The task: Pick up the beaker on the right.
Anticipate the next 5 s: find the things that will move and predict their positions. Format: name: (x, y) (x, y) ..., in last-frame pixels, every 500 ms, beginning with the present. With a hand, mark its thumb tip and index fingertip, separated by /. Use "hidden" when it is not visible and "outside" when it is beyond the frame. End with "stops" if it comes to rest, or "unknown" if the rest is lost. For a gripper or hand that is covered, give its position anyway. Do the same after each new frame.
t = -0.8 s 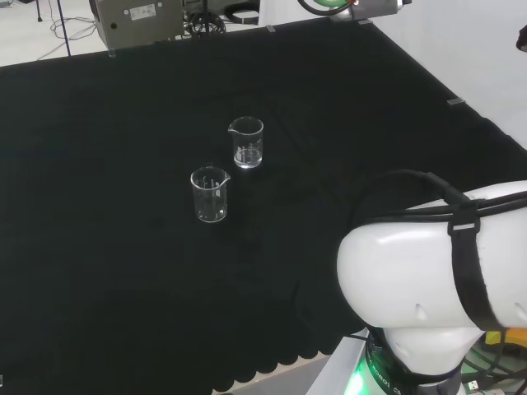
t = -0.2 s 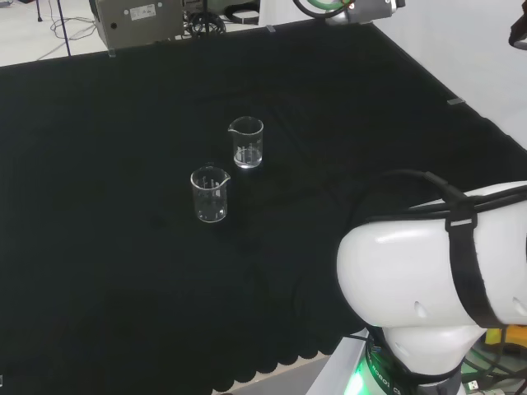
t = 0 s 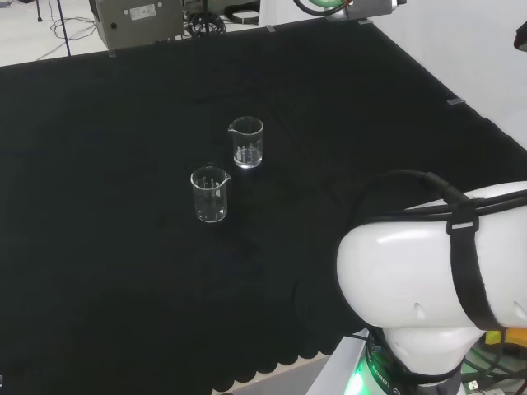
five-fingered robot hand: outside outside outside (256, 45)/(268, 13) (254, 73)/(265, 36) (248, 86)/(257, 47) (243, 102)/(247, 63) (243, 116)/(241, 78) (240, 125)/(236, 88) (242, 132)/(238, 94) (246, 140)/(240, 101)

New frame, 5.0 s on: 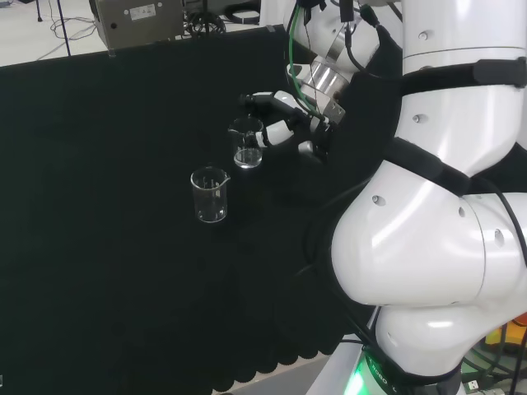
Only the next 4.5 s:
glass beaker with clear liquid: (247, 143) (247, 143) (247, 143) (247, 143) (248, 142) (249, 140) (249, 139) (247, 140) (244, 140) (240, 133)
five-fingered robot hand: (246, 140)/(240, 101) (245, 144)/(240, 105) (244, 147)/(238, 110) (242, 148)/(236, 115) (245, 149)/(238, 116) (249, 149)/(242, 115) (248, 148)/(240, 116) (241, 148)/(233, 120) (234, 145)/(228, 123) (227, 139)/(223, 116)

